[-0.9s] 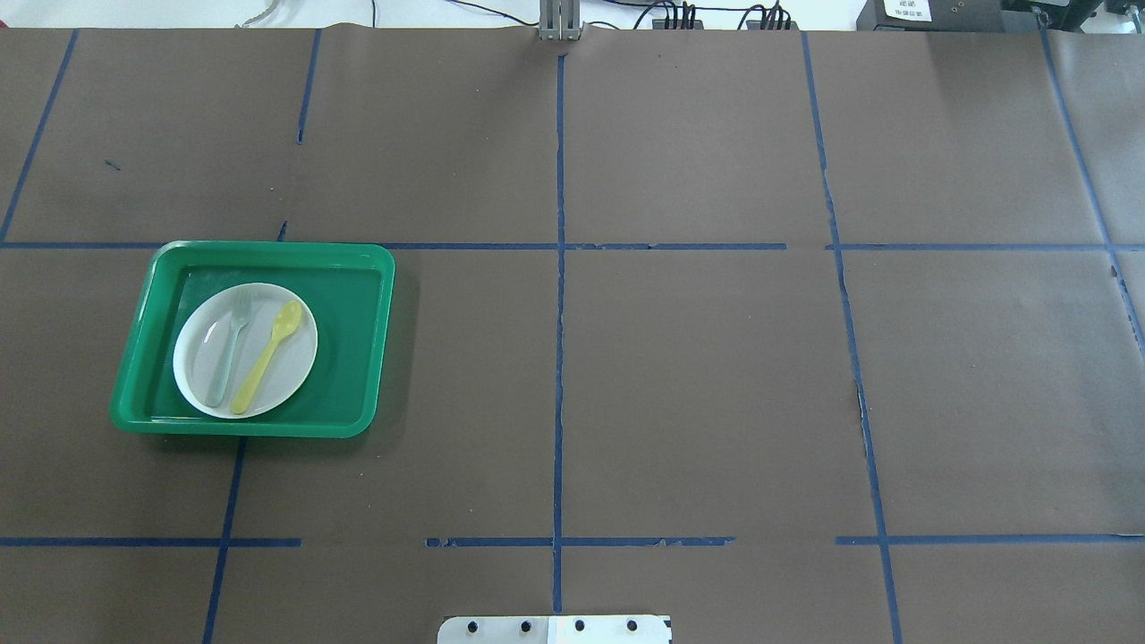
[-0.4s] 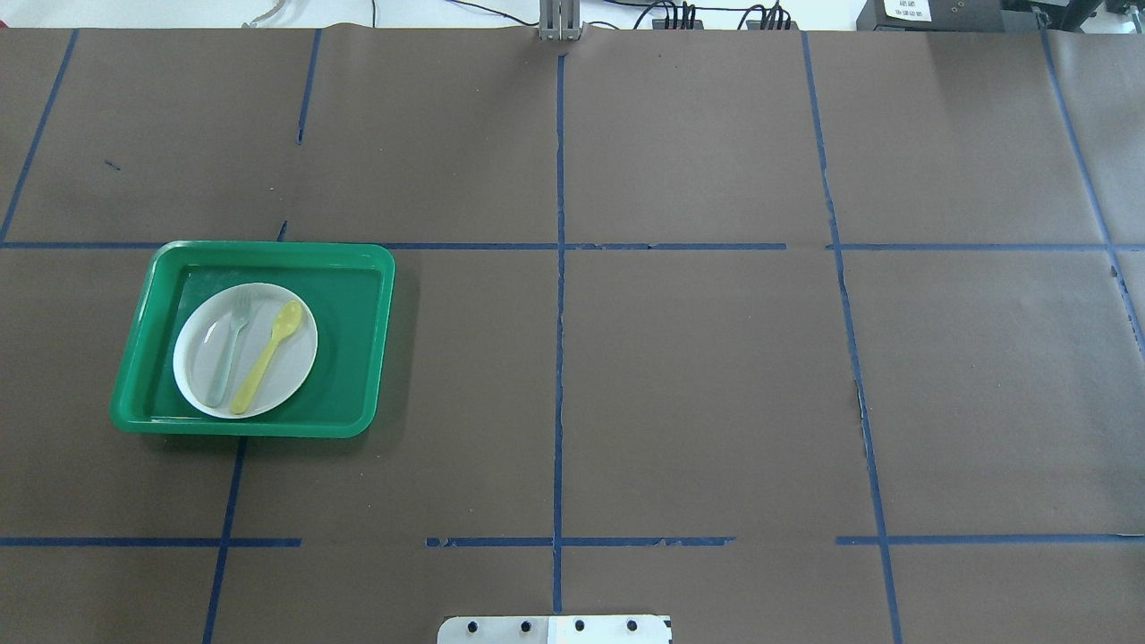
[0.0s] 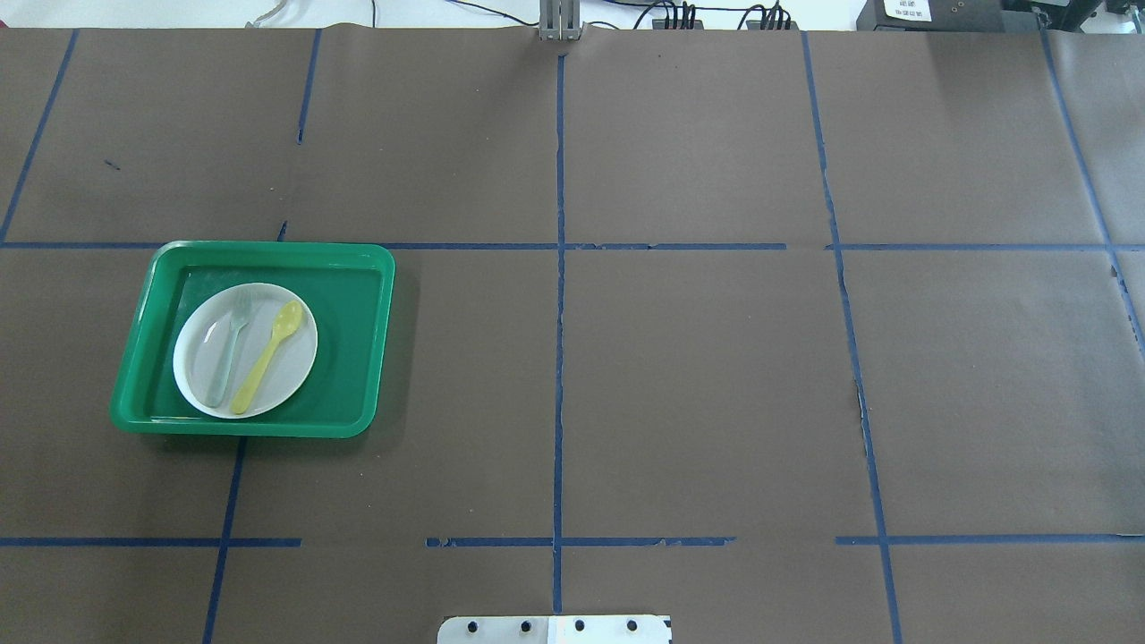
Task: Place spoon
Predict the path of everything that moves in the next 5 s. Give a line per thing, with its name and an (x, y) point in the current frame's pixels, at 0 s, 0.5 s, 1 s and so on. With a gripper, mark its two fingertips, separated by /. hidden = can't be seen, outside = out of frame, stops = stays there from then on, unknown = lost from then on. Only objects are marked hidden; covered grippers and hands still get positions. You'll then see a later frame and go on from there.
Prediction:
yellow plastic spoon: (270, 351) (270, 351) (270, 351) (270, 351) (270, 351) (270, 351) (270, 351) (270, 351) (304, 347) (342, 347) (350, 354)
robot's left gripper: outside outside (77, 267)/(128, 284) (204, 299)/(254, 319) (246, 330)/(292, 352) (252, 341)/(289, 358) (264, 349)/(278, 355) (279, 349)/(288, 353) (331, 338)/(341, 340) (340, 351)/(350, 352) (347, 355)/(357, 356)

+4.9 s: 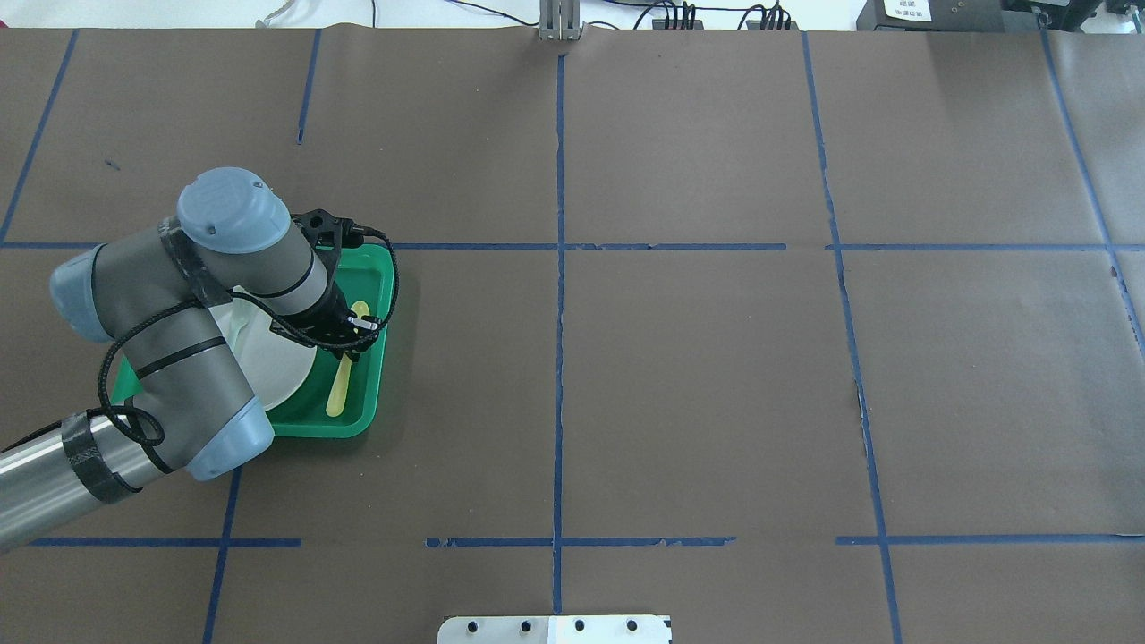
robot's left gripper: (346, 355)/(356, 356) (339, 352)/(366, 356) (298, 273)/(343, 275) (107, 161)/(157, 164) outside outside outside outside outside stops

